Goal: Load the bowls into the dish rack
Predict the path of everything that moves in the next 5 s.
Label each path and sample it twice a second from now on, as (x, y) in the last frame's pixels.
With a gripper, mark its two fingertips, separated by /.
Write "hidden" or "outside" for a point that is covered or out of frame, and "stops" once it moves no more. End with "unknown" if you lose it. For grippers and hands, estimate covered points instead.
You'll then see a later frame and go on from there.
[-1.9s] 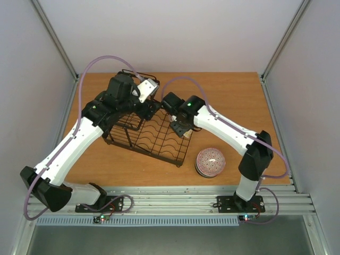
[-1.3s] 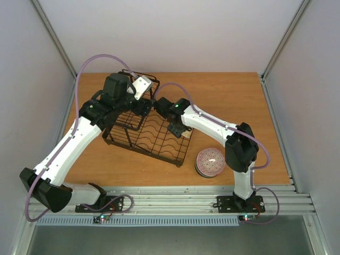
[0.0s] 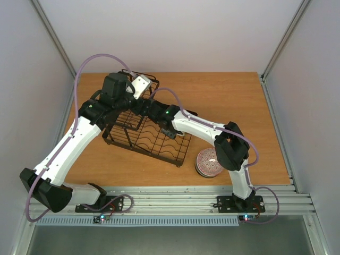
pink patterned bowl: (211, 161) (211, 161) (211, 161) (211, 161) (211, 161) (211, 161) (211, 161) (211, 162) (210, 162) (212, 152) (199, 140)
left gripper: (151, 104)/(149, 100) (151, 104)/(149, 100) (151, 104)/(149, 100) (151, 103)/(149, 100) (153, 103)/(151, 100) (156, 104)/(154, 100) (165, 111)/(162, 107) (176, 122)/(172, 117) (175, 122)/(172, 117) (176, 123)/(172, 118) (179, 127)/(175, 121)
right gripper: (176, 133)/(179, 131) (177, 136)/(180, 134) (178, 138)/(184, 136) (180, 136)/(187, 133) (182, 133)/(188, 130) (185, 130)/(191, 127) (213, 147)/(220, 146) (217, 162)/(225, 161) (218, 166)/(222, 165) (220, 160)/(223, 159) (207, 148)/(210, 147)

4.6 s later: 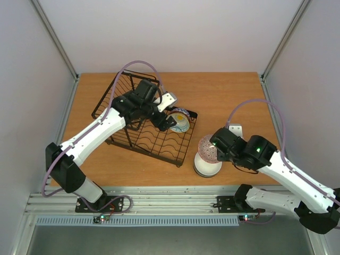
pink patterned bowl: (212, 149) (195, 136) (181, 128) (178, 130) (176, 130) (175, 127) (179, 128) hidden (180, 133) stops
left gripper: (176, 123)/(173, 118) (181, 129)/(176, 122) (179, 126)/(174, 120) (176, 123)/(175, 121) (176, 125)/(174, 123) (175, 124)/(174, 122) (176, 125)/(173, 119) (170, 119)/(166, 112) (160, 111)/(157, 107) (155, 108)/(153, 104) (152, 105)/(150, 101)
right gripper: (220, 158)/(223, 157) (203, 145)/(206, 144) (190, 137)/(194, 136) (186, 131)/(189, 137) (181, 132)/(188, 145) (176, 135)/(186, 144) (177, 136)/(183, 140) (176, 137)/(179, 136) (177, 139)/(180, 136) stops

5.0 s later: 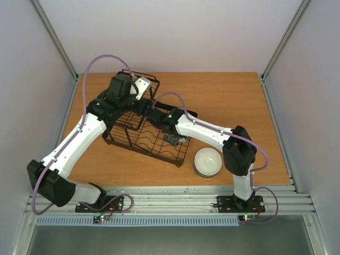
white bowl: (208, 161) (208, 161) (208, 161) (208, 161) (208, 161) (208, 161) (208, 161) (208, 161) (208, 161) (208, 160) (205, 151)
left gripper: (152, 105)/(150, 101) (152, 104)/(150, 100) (152, 104)/(150, 100) (152, 103)/(150, 99) (152, 103)/(150, 99) (153, 103)/(151, 99) (155, 103)/(153, 99) (157, 105)/(155, 101) (159, 105)/(157, 101) (160, 106)/(158, 102) (168, 113)/(164, 108)
right gripper: (177, 140)/(180, 138) (175, 141)/(179, 139) (174, 142)/(177, 140) (173, 144)/(177, 142) (173, 145)/(180, 142) (177, 139)/(184, 136) (186, 141)/(193, 139) (203, 151)/(210, 150) (213, 162)/(220, 162) (215, 164)/(220, 163) (212, 157)/(215, 156)

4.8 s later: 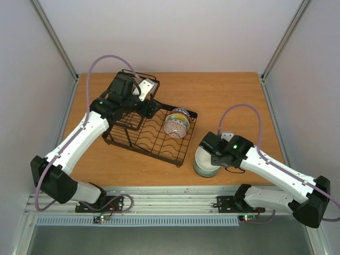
white bowl: (209, 157) (197, 138) (185, 127) (179, 125) (177, 130) (177, 129) (178, 129) (180, 131) (182, 134) (180, 138) (176, 140)
left gripper: (161, 107)/(159, 103) (179, 126)/(174, 119) (179, 129)/(175, 122) (174, 120)/(172, 117) (174, 123)/(172, 121) (175, 124)/(173, 122) (176, 124)/(174, 122) (173, 120)/(171, 117) (167, 114)/(165, 110) (161, 108)/(158, 104) (154, 104)/(151, 100)
right gripper: (216, 163)/(219, 162) (204, 145)/(207, 144) (192, 135)/(195, 133) (187, 134)/(190, 133) (186, 127)/(190, 138) (176, 134)/(185, 148) (175, 135)/(182, 141) (177, 137)/(182, 139) (181, 141)/(185, 141) (180, 145)/(183, 143) (174, 147)/(177, 145)

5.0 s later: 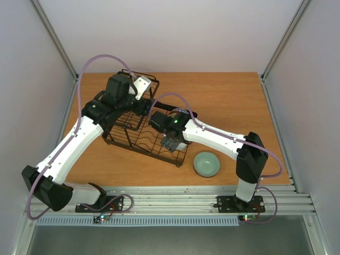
left gripper: (154, 104)/(151, 100) (152, 104)/(150, 100) (152, 103)/(150, 99) (152, 103)/(150, 99) (152, 103)/(150, 99) (154, 103)/(152, 100) (156, 104)/(154, 100) (166, 113)/(163, 109) (177, 124)/(172, 118) (180, 127)/(175, 121) (180, 127)/(175, 121)
right gripper: (174, 147)/(177, 145) (173, 148)/(176, 146) (171, 149)/(174, 147) (170, 150)/(174, 148) (170, 151)/(176, 148) (172, 151)/(179, 147) (179, 145)/(186, 142) (193, 155)/(200, 152) (209, 168)/(216, 167) (214, 171)/(219, 170) (215, 170)/(219, 169)

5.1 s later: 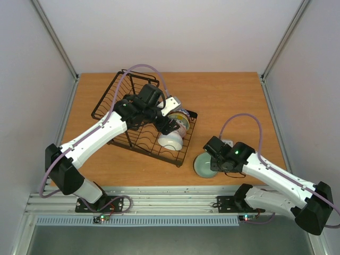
pale green bowl: (207, 165) (203, 149) (194, 134) (189, 129) (188, 138) (187, 143) (187, 141) (186, 139) (188, 137) (193, 140) (189, 141)
left gripper: (180, 127)/(175, 121) (184, 132)/(179, 126) (186, 136)/(181, 129) (183, 127)/(181, 123) (184, 133)/(183, 131) (184, 138)/(182, 136) (183, 136)/(181, 134) (182, 135)/(180, 132) (184, 131)/(180, 125) (175, 120)/(170, 114) (168, 114)/(165, 109)
right gripper: (215, 170)/(218, 169) (212, 156)/(215, 155) (204, 143)/(207, 141) (199, 139)/(202, 138) (195, 133)/(200, 144) (191, 136)/(201, 151) (187, 144)/(200, 157) (184, 144)/(195, 154) (186, 142)/(190, 145) (189, 148)/(192, 148) (186, 152)/(189, 150)

